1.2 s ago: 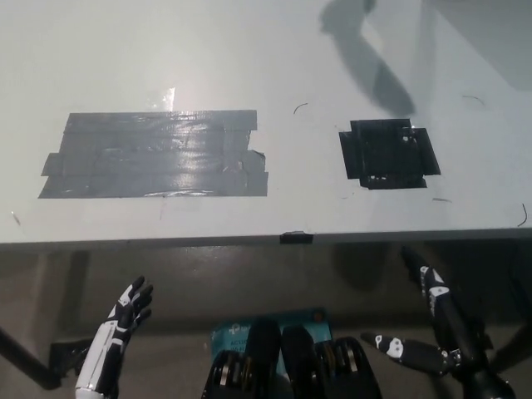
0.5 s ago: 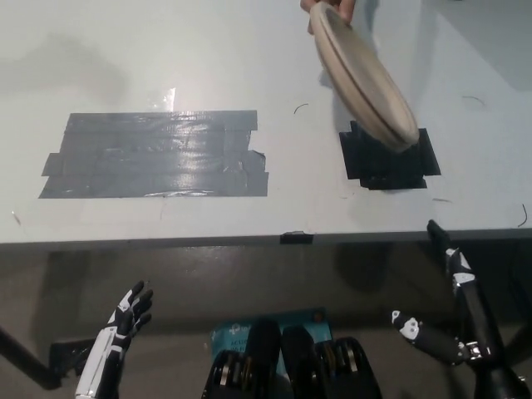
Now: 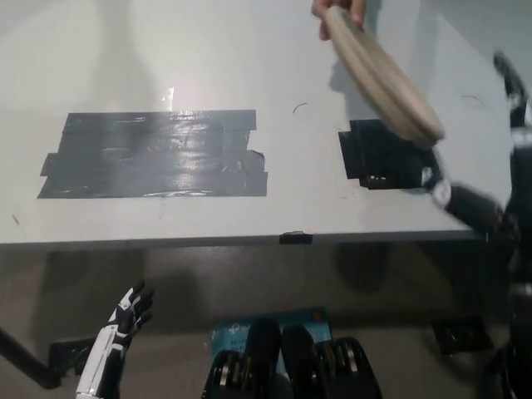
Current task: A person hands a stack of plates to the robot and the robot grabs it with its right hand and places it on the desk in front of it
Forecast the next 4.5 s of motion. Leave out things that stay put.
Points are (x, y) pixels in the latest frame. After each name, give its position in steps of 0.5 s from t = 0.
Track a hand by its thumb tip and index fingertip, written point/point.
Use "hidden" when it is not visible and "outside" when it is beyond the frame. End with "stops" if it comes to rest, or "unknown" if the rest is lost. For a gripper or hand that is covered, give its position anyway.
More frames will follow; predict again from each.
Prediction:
stack of beige paper plates: (384, 77) (391, 56) (383, 56) (400, 46) (419, 54) (426, 86) (431, 121) stops
left robot hand: (132, 308)/(142, 281) (133, 303)/(143, 276) (134, 299)/(145, 272) (135, 298)/(146, 271) (135, 297)/(146, 269) stops
right robot hand: (426, 168)/(498, 53) (375, 126)/(425, 10) (385, 114)/(401, 31) (402, 83)/(419, 35) (405, 73)/(431, 47) (408, 114)/(420, 83) (408, 171)/(400, 122) (385, 191)/(385, 111) (378, 195)/(391, 116) (377, 201)/(396, 114)
human hand: (358, 24)/(324, 37) (369, 10)/(332, 25) (351, 7)/(317, 25) (359, 4)/(337, 25) outside outside outside outside outside outside

